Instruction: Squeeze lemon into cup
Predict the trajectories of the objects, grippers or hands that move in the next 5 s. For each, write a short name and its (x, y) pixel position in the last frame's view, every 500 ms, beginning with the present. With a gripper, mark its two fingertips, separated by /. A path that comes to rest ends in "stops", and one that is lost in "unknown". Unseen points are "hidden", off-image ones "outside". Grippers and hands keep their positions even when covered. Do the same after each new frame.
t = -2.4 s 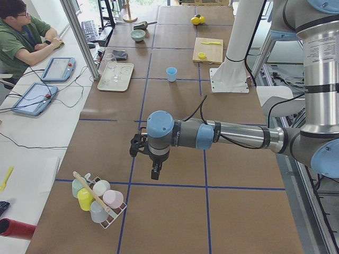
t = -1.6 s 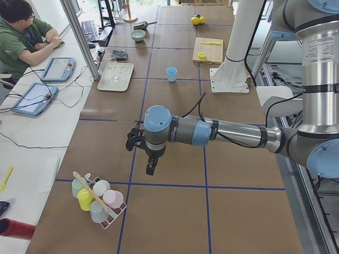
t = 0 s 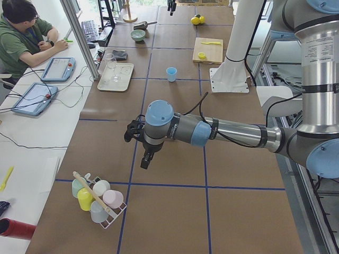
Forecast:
robot's right gripper: (172, 18)/(169, 13) (182, 36)/(180, 31) (192, 47)/(191, 41) (197, 54)/(196, 48) (198, 54)/(197, 48) (199, 56)/(199, 50) (201, 57)/(201, 52) (203, 58)/(202, 53) (203, 59)/(202, 54) (202, 58)/(202, 54) (201, 54)/(200, 50)

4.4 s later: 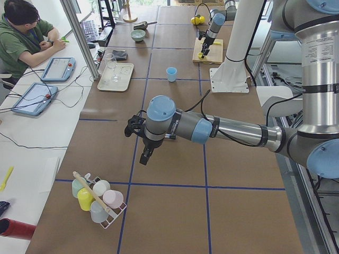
yellow lemon slice: (201, 55) (198, 52) (194, 49) (188, 48) (181, 48) (176, 51) (174, 58) (172, 65) (171, 69) hidden hidden
yellow lemon slice: (202, 55) (198, 53) (195, 50) (195, 59) (196, 72) (197, 79) stops
robot's left gripper: (145, 162)/(153, 145) (145, 162)/(153, 145) (145, 163)/(153, 146) (145, 162)/(153, 146) (145, 163)/(153, 146) (145, 163)/(153, 146) (145, 163)/(153, 147) (145, 163)/(153, 147) (145, 164)/(153, 147) (144, 162)/(152, 145) (133, 149)/(144, 134)
robot's right gripper: (203, 58)/(202, 54) (201, 55)/(201, 51) (196, 50)/(196, 47) (186, 46)/(186, 45) (180, 46)/(180, 46) (176, 51)/(176, 51) (171, 63)/(171, 63) (171, 68)/(171, 66) (172, 68)/(173, 61) (169, 56)/(169, 49) (159, 37)/(157, 31)

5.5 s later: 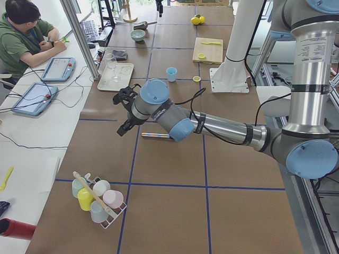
steel muddler with black tip: (158, 136) (158, 136) (158, 136) (158, 136) (158, 136) (158, 134) (158, 132) (158, 129) (155, 110) (152, 90) (157, 73)
robot's left gripper: (122, 132)/(137, 120) (131, 127)/(141, 114) (140, 134)/(144, 122) (142, 139)/(145, 129) (146, 138)/(148, 129) (147, 139)/(150, 131) (148, 139)/(150, 133) (148, 132)/(149, 128) (146, 110)/(148, 107) (142, 79)/(145, 77) (147, 55)/(151, 53)
robot's right gripper: (162, 17)/(159, 11) (172, 5)/outside (177, 3)/outside (178, 4)/outside (179, 3)/outside (179, 3)/outside stops

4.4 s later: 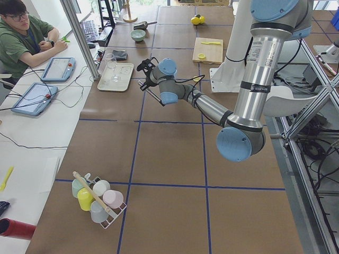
steel muddler with black tip: (151, 93) (156, 76) (160, 59) (165, 54) (168, 56) (168, 60) (167, 62) (161, 59) (156, 55) (152, 56) (154, 79)
robot's left gripper: (142, 84)/(145, 81) (145, 60)/(149, 57) (155, 46)/(159, 44) (162, 47)/(165, 46) (163, 48)/(167, 47) (163, 55)/(167, 53) (164, 56)/(167, 54) (161, 47)/(164, 45) (152, 42)/(155, 40) (144, 49)/(147, 48) (141, 71)/(144, 70)

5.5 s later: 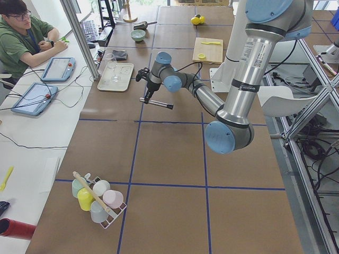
steel muddler with black tip: (156, 103) (158, 113) (160, 123) (160, 130) (160, 130) hidden hidden hidden (160, 131) hidden hidden
robot's left gripper: (146, 102)/(147, 100) (150, 119)/(151, 116) (150, 131)/(151, 128) (150, 133)/(151, 128) (142, 130)/(146, 120) (119, 142)/(130, 131) (129, 168)/(137, 152) (150, 191)/(156, 172) (159, 191)/(163, 171) (154, 188)/(159, 168) (151, 186)/(157, 167)

